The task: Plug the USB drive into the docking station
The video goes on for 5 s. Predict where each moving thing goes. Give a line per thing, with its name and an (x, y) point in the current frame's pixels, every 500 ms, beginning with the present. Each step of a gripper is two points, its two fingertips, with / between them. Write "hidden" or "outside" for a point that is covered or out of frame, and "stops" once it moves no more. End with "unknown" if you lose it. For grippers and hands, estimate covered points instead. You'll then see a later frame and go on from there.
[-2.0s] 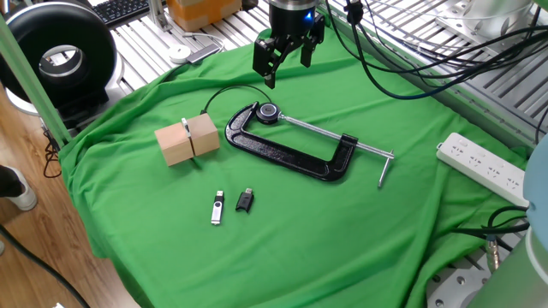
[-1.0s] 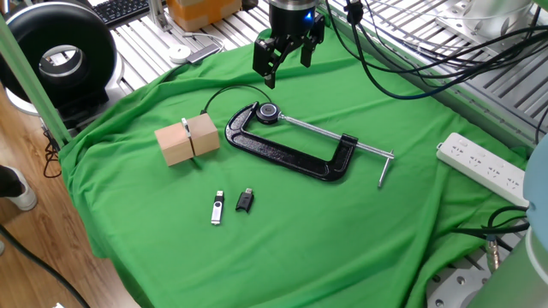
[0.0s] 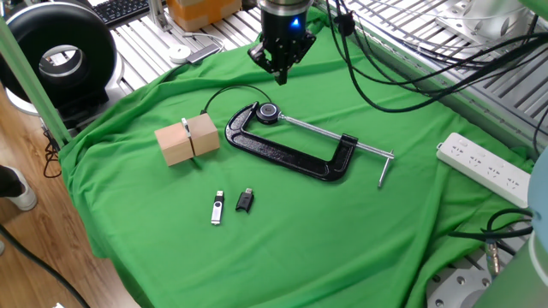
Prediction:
gripper: (279, 82)/(280, 82) (275, 92)/(276, 92) (279, 100)/(280, 99) (276, 100)/(277, 100) (277, 102)/(277, 102) (275, 105)/(276, 105) (248, 108)/(248, 107) (238, 111)/(239, 110) (225, 114)/(231, 111) (183, 116)/(204, 109) (167, 120)/(195, 112)

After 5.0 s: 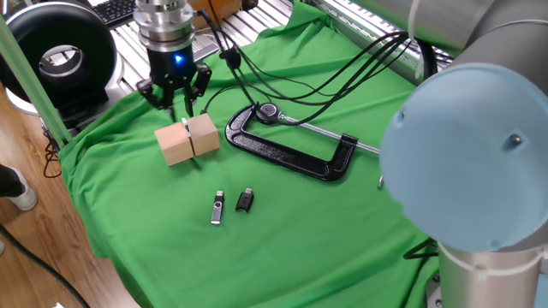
gripper: (168, 120)/(196, 111) (173, 119)/(194, 112) (180, 114)/(201, 107) (179, 114)/(198, 107) (179, 121)/(198, 114) (181, 125)/(200, 118) (181, 126)/(198, 120) (181, 127)/(196, 122) (181, 129)/(196, 124) stops

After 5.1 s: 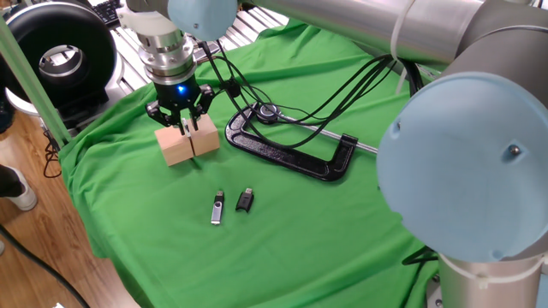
small silver and black USB drive: (187, 129) (187, 129) (187, 129) (187, 129) (188, 129) (186, 122) (185, 114) (194, 108) (206, 103) (222, 91) (244, 82)
gripper: (183, 132)/(196, 128) (184, 132)/(195, 128) (185, 132)/(195, 129) (186, 132)/(193, 130) (188, 131)/(189, 131) (186, 130)/(186, 130) (185, 118)/(186, 118) (194, 102)/(195, 102) (205, 102)/(206, 102) (219, 97)/(219, 97) (245, 84)/(246, 83)

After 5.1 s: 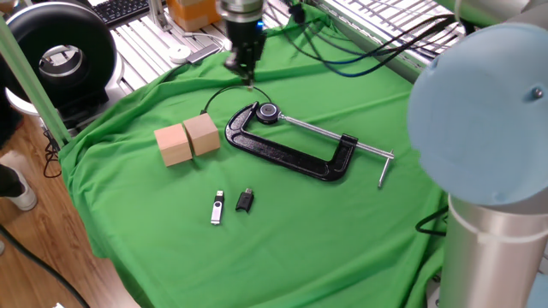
small silver and black USB drive: (249, 80) (263, 86) (267, 87) (267, 93) (266, 98) (267, 99) (269, 99) (271, 98) (268, 99) stops
gripper: (248, 84)/(248, 83) (262, 84)/(262, 83) (265, 85)/(265, 84) (267, 92)/(267, 92) (265, 97)/(266, 97) (265, 99)/(265, 98) (268, 98)/(268, 98) (272, 98)/(272, 97) (267, 97)/(267, 97) stops

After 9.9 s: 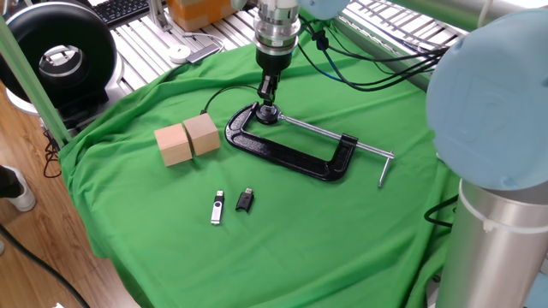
gripper: (267, 105)/(268, 104) (268, 103)/(269, 103) (267, 104)/(267, 103) (266, 104)/(266, 103) (266, 104)/(266, 104) (267, 105)/(267, 104) (266, 105)/(266, 104) (268, 104)/(268, 104) (268, 103)/(268, 102) (269, 97)/(270, 96) (265, 84)/(265, 84)

